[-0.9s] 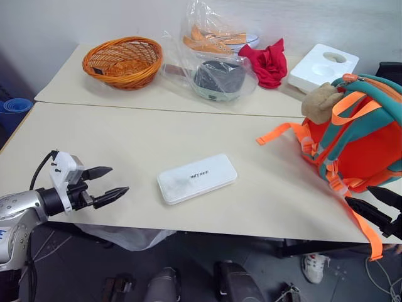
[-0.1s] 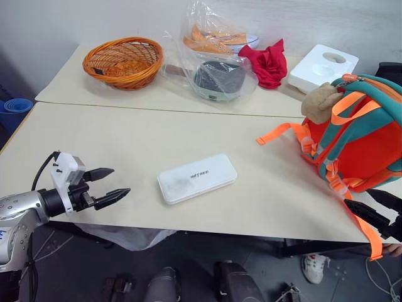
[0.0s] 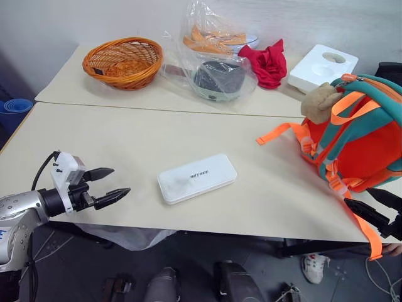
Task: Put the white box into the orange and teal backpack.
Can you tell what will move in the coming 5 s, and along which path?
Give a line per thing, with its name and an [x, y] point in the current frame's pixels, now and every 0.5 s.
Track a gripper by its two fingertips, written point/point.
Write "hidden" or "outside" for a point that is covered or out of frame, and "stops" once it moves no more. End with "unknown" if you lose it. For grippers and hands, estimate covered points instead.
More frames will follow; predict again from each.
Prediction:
white box: [197, 179] [197, 179] [197, 179] [201, 177] [202, 177] [205, 176] [206, 170] [205, 152] [202, 136] [189, 120] [179, 85]
orange and teal backpack: [358, 133] [358, 133] [358, 133] [358, 133] [358, 133] [358, 133] [358, 133] [356, 132] [354, 126] [348, 121] [308, 133]
beige plush zipper charm: [321, 103] [321, 103] [321, 103] [321, 103] [321, 103] [321, 103] [320, 103] [317, 102] [316, 96] [313, 88] [264, 117]
left gripper: [131, 189]/[114, 170] [147, 198]/[144, 196] [157, 189]/[155, 187] [163, 171]/[161, 169] [161, 173]/[158, 169] [174, 171]/[170, 173] [196, 170]/[192, 174] [192, 154]/[189, 158] [188, 139]/[186, 143] [177, 125]/[175, 129] [165, 94]/[164, 100]
right gripper: [344, 199]/[366, 188] [280, 171]/[282, 168] [238, 165]/[241, 163] [239, 179]/[241, 176] [247, 180]/[250, 177] [246, 183]/[248, 181] [249, 178]/[255, 176] [284, 160]/[305, 157] [300, 134]/[329, 131] [290, 126]/[314, 123] [278, 162]/[295, 152]

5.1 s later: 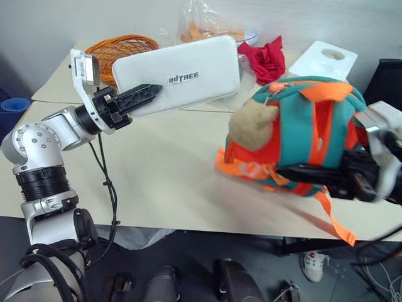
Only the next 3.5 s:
white box: [177, 77] [215, 94] [229, 142] [280, 153] hidden hidden hidden hidden
orange and teal backpack: [298, 136] [306, 151] [303, 148] [300, 143] [288, 143] [283, 143] [278, 144] [278, 145]
beige plush zipper charm: [252, 125] [272, 145] [273, 159] [258, 151] [244, 146] [224, 155] [204, 164] [202, 174]
left gripper: [163, 87]/[161, 93] [197, 106]/[193, 112] [212, 149]/[211, 145] [252, 155]/[252, 145] [208, 150]/[208, 121] [200, 159]/[202, 137] [193, 168]/[196, 153] [199, 177]/[200, 165]
right gripper: [275, 171]/[291, 160] [301, 193]/[312, 179] [290, 188]/[302, 177] [270, 182]/[282, 172] [268, 182]/[281, 173] [270, 183]/[282, 173] [272, 183]/[283, 174] [273, 183]/[285, 174]

